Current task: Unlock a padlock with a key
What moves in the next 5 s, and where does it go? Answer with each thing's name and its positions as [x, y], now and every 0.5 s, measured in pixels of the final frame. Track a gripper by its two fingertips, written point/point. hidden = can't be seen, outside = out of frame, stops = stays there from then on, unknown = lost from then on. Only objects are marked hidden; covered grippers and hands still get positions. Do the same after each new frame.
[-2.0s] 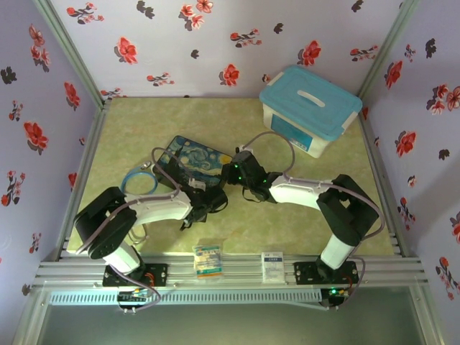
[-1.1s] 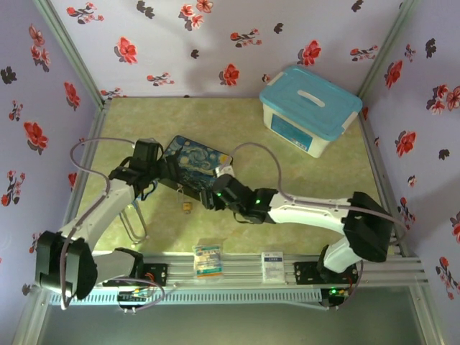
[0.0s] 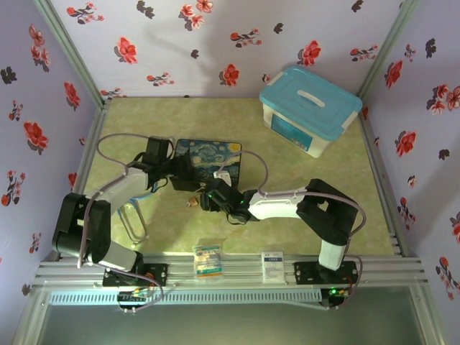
Starry Night tin box: [206, 167] [208, 167] [208, 167] [209, 166] [209, 166] [209, 166] [209, 166] [209, 166] [210, 164] [212, 160] [214, 157]
brass padlock with key: [195, 199] [197, 199] hidden hidden hidden hidden hidden hidden [206, 197] [206, 190] [216, 183]
robot's left gripper: [171, 163]/[186, 160] [173, 165]/[188, 162] [173, 165]/[188, 162] [173, 165]/[189, 161] [173, 165]/[189, 161] [174, 164]/[190, 160] [175, 162]/[191, 159] [175, 162]/[191, 158] [176, 161]/[192, 157] [177, 160]/[191, 157] [180, 156]/[191, 154]
robot's right gripper: [204, 199]/[219, 197] [199, 199]/[210, 198] [192, 203]/[205, 202] [197, 203]/[209, 201] [207, 209]/[221, 207] [193, 201]/[207, 199] [196, 202]/[206, 200] [199, 203]/[204, 203] [201, 199]/[203, 200] [200, 189]/[201, 189] [213, 182]/[214, 183]

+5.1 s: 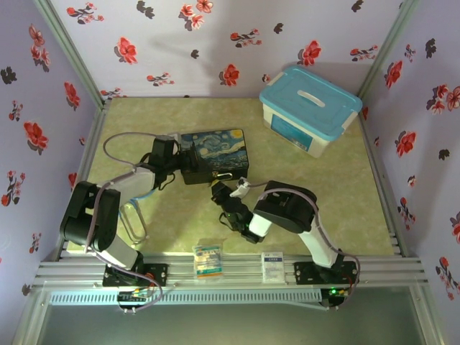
brass padlock with key: [219, 182] [232, 187] [241, 195] [251, 201] [256, 202] stops
robot's left gripper: [180, 156]/[191, 154] [179, 155]/[191, 153] [176, 154]/[189, 152] [173, 155]/[189, 152] [172, 152]/[190, 149] [177, 145]/[194, 142] [168, 131]/[189, 125] [124, 141]/[150, 134] [112, 163]/[139, 157] [119, 162]/[144, 157] [121, 160]/[146, 155]
robot's right gripper: [216, 181]/[217, 182] [229, 184]/[230, 185] [238, 196]/[239, 197] [245, 203]/[247, 204] [257, 202]/[264, 205] [257, 201]/[264, 204] [263, 182]/[272, 184] [307, 151]/[334, 157] [320, 168]/[345, 176] [314, 164]/[338, 170] [314, 157]/[338, 163]

